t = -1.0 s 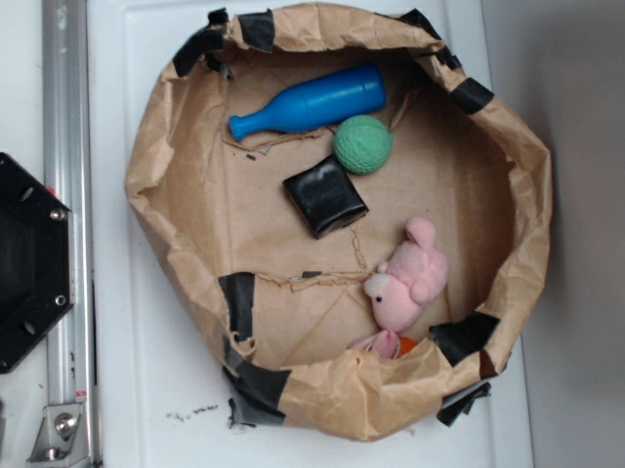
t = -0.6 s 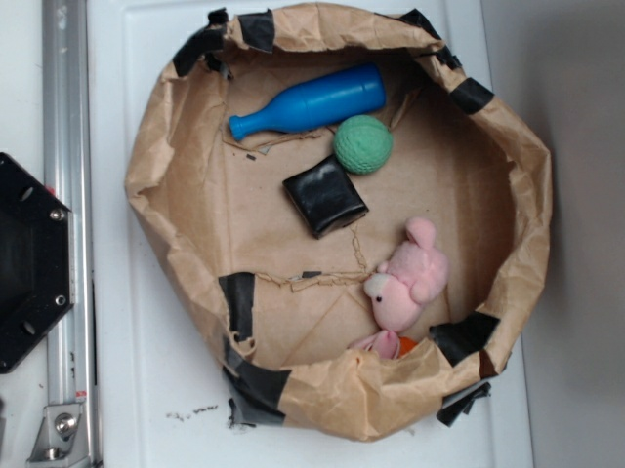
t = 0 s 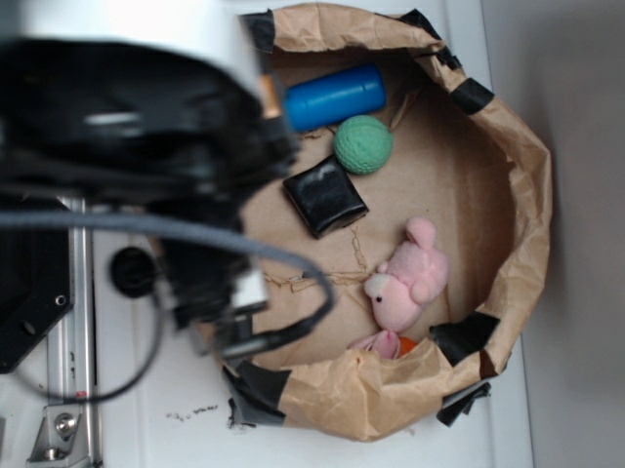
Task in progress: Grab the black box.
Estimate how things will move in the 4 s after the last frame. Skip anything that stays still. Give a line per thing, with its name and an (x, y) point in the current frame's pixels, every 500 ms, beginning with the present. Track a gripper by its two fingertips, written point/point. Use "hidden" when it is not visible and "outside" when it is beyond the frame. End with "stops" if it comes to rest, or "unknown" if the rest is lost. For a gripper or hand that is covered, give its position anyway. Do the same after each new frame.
blue plastic bottle: (314, 101) (314, 101) (314, 101) (314, 101) (314, 99) (313, 96) (312, 94) (311, 91) (311, 89)
robot gripper: (237, 302)/(171, 146) (336, 265)/(275, 137) (350, 264)/(289, 140) (369, 265)/(312, 150) (370, 261)/(315, 151) (366, 256)/(313, 149) (361, 257)/(309, 150) (355, 266)/(300, 153) (350, 275)/(291, 156)

